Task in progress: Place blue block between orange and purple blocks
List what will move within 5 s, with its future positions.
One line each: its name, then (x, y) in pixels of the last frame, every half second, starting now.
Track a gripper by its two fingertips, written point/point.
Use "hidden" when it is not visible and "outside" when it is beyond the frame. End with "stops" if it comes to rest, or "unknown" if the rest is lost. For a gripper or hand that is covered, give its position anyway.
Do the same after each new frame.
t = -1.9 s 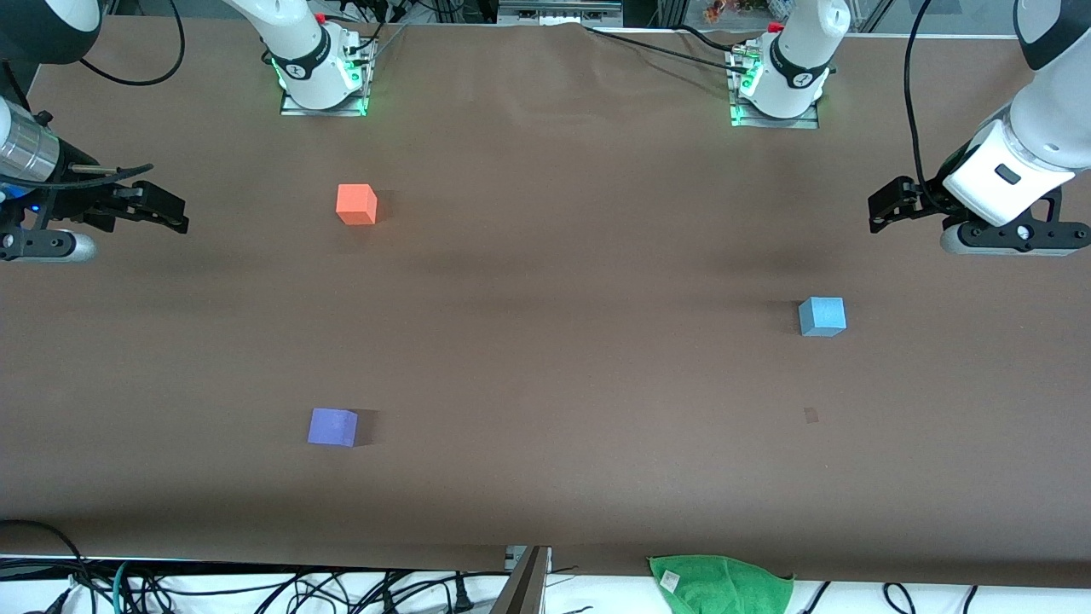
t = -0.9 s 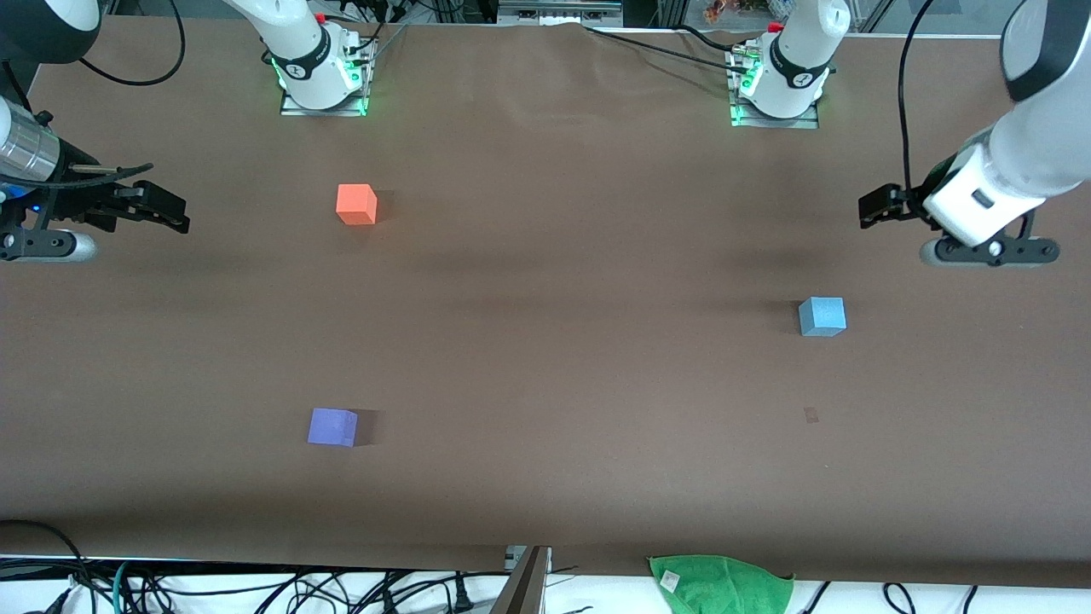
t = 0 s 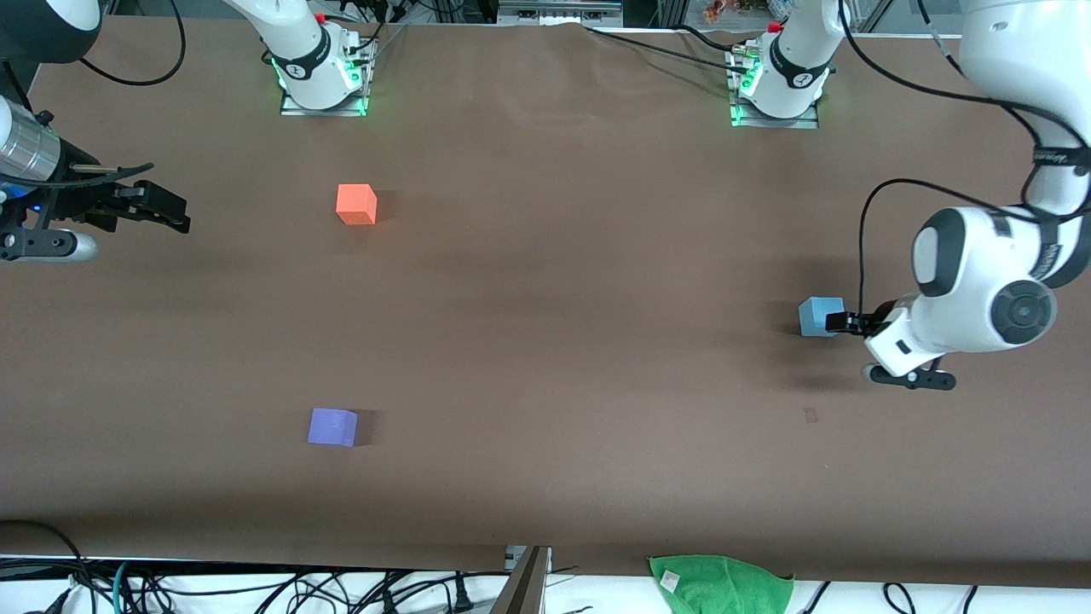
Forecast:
light blue block: (822, 316) (822, 316) (822, 316) (822, 316) hidden hidden hidden hidden (559, 295) (559, 295) hidden
robot's left gripper: (831, 325)/(880, 330) (813, 320)/(859, 325) (800, 315)/(843, 320) (804, 315)/(831, 319) (715, 311)/(744, 322) (576, 293)/(604, 295) (547, 298)/(576, 300) (549, 276)/(598, 279) (686, 234)/(750, 224) (811, 234)/(880, 230) (883, 223)/(952, 226)
robot's right gripper: (119, 226)/(185, 227) (119, 226)/(185, 227) (119, 226)/(185, 227) (119, 226)/(185, 227) (119, 226)/(185, 227) (119, 229)/(185, 230) (114, 232)/(179, 234) (110, 236)/(175, 239) (210, 259)/(271, 253) (407, 288)/(461, 289) (524, 295)/(570, 304)

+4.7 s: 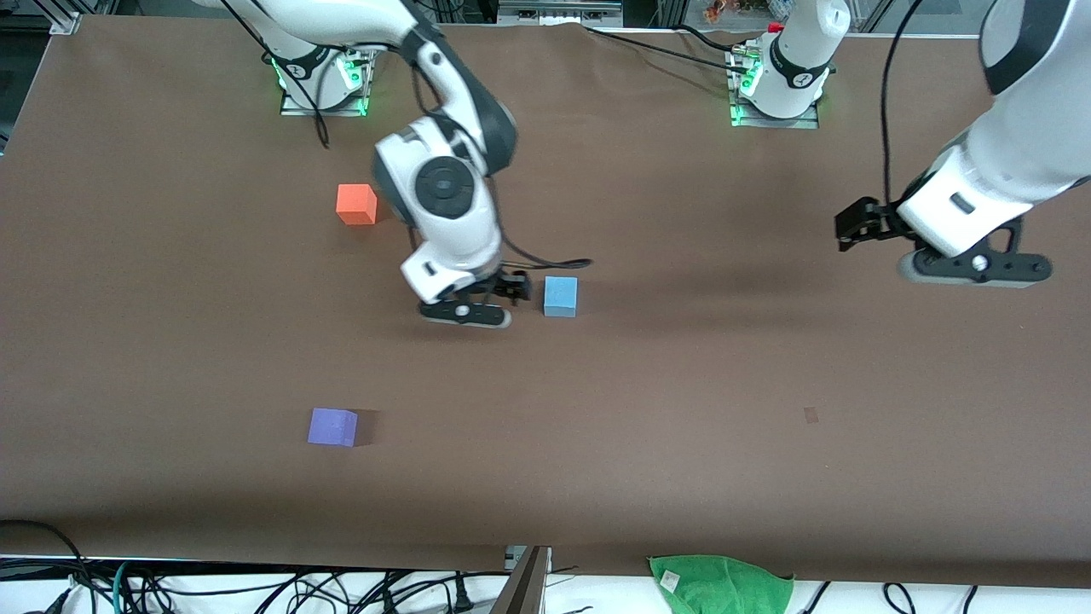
light blue block: (559, 295) hidden (559, 295) (559, 295) (558, 297) (541, 312) (452, 325) (392, 308) (345, 296) stops
robot's left gripper: (843, 242)/(912, 245) (889, 215)/(959, 218) (905, 212)/(975, 213) (901, 209)/(969, 211) (901, 207)/(968, 208) (897, 201)/(963, 202) stops
robot's right gripper: (459, 295)/(510, 301) (534, 294)/(578, 303) (538, 289)/(582, 297) (539, 288)/(582, 295) (541, 292)/(577, 296) (530, 307)/(557, 309) (432, 323)/(461, 324) (344, 298)/(372, 296) (329, 292)/(356, 290) (331, 297)/(359, 296) (323, 302)/(366, 299)

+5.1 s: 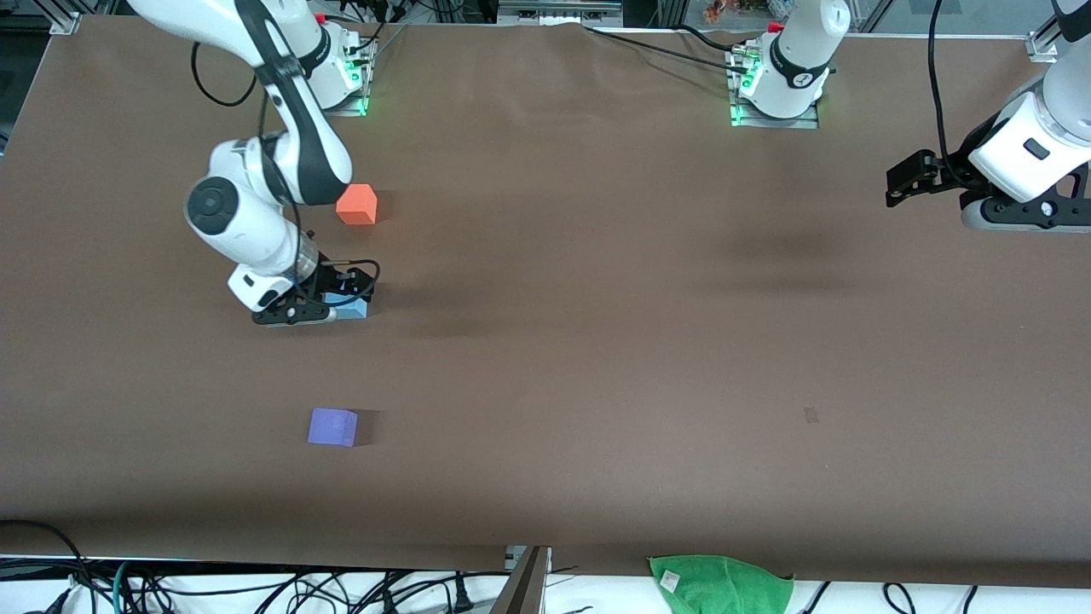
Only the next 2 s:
robot's right gripper: (320, 302)/(365, 298) (261, 272)/(314, 265) (181, 217)/(245, 207) (177, 226)/(240, 218) (180, 227)/(244, 220)

